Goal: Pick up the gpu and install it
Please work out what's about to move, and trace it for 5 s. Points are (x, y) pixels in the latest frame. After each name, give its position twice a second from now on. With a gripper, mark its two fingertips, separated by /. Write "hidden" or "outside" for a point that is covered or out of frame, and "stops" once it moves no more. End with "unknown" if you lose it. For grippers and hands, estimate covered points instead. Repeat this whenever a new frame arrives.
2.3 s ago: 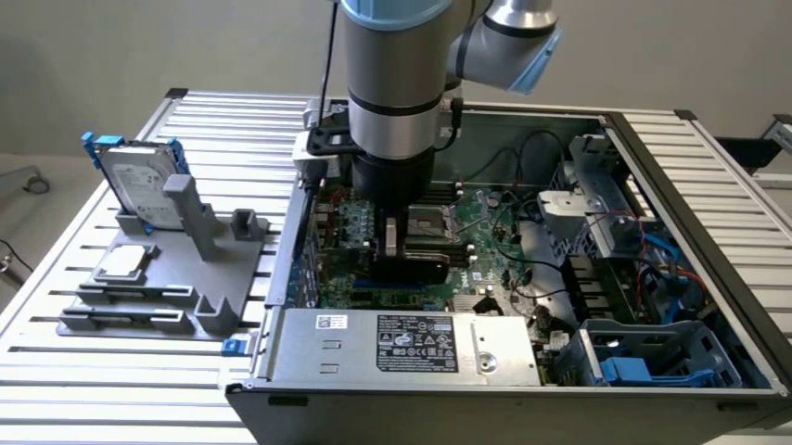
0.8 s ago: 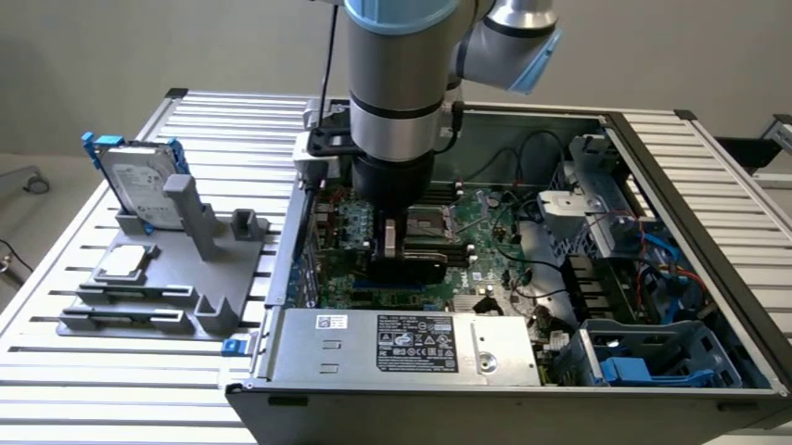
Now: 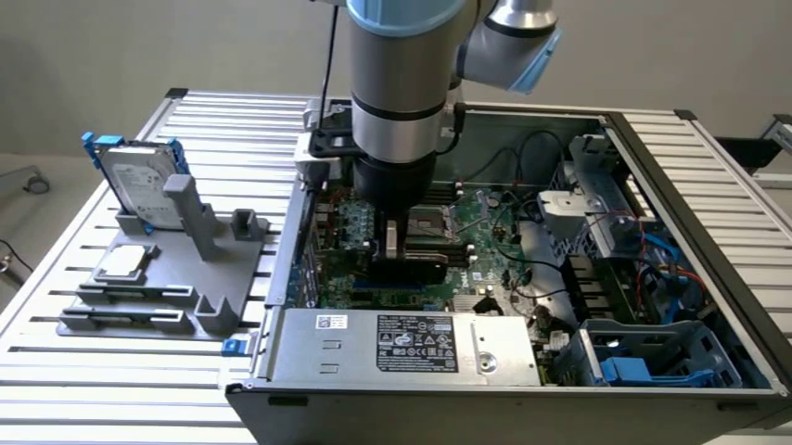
gripper: (388, 256)/(389, 267) (388, 256)/(389, 267) (388, 256)/(389, 267) (388, 257)/(389, 268) (388, 257)/(389, 268) (388, 251)/(388, 268) (388, 246)/(388, 262) (388, 237)/(388, 253) (388, 233)/(389, 246) (388, 239)/(388, 239) (388, 239)/(388, 239)

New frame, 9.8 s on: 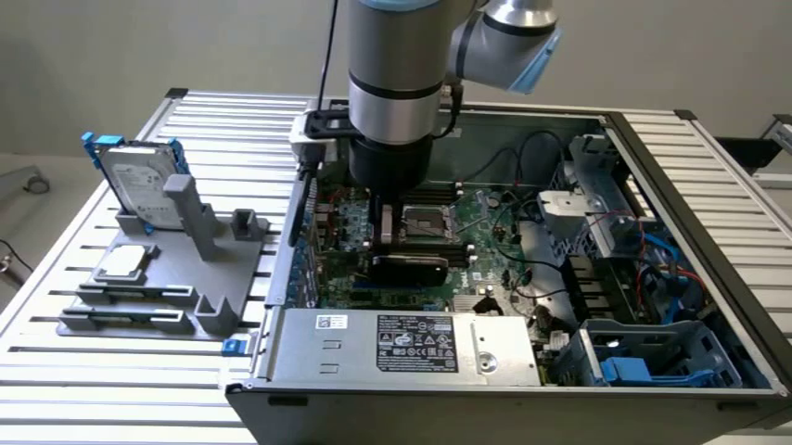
gripper: (383, 250)/(383, 250) (383, 251)/(383, 252) (383, 253)/(383, 253) (383, 253)/(383, 253) (382, 245)/(382, 245) (379, 242)/(379, 242) (371, 242)/(371, 242) (362, 242)/(362, 242) (355, 243)/(355, 244) (349, 246)/(349, 246) (344, 246)/(344, 246)

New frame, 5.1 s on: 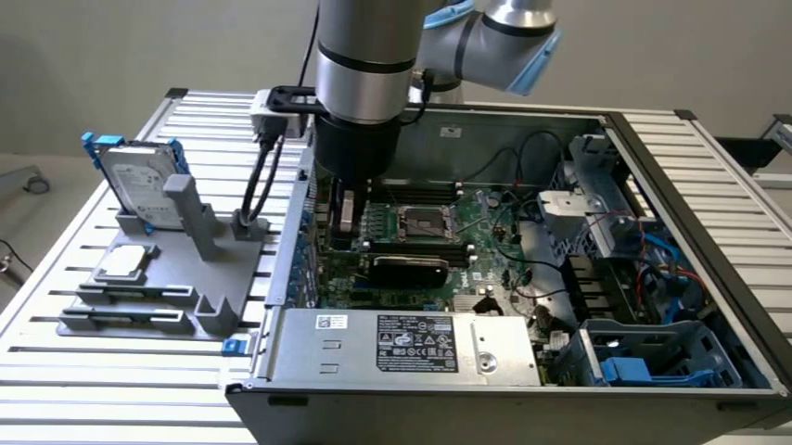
gripper: (343, 245)/(343, 246) (339, 244)/(339, 245) (336, 243)/(336, 244) (332, 242)/(332, 243) (327, 242)/(327, 242) stops

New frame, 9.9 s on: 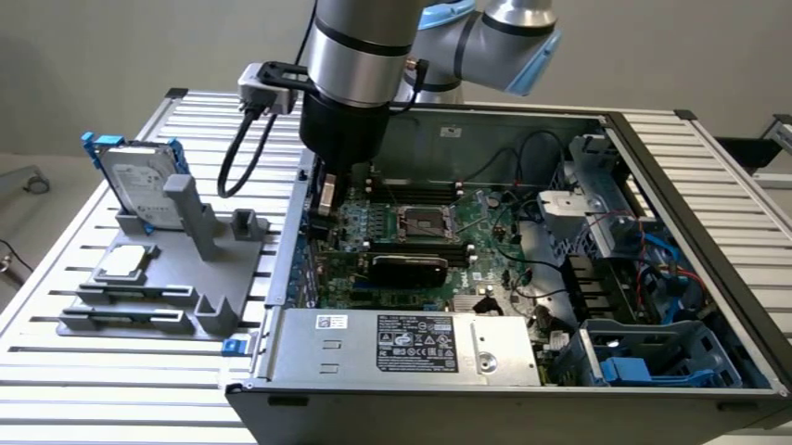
gripper: (320, 235)/(320, 236) (320, 235)/(320, 236) (320, 236)/(320, 236) (320, 236)/(320, 237) (319, 233)/(319, 234) (324, 229)/(324, 229) (329, 229)/(329, 229) (335, 229)/(335, 229) (343, 229)/(343, 229) (352, 229)/(352, 230) (360, 230)/(359, 230)

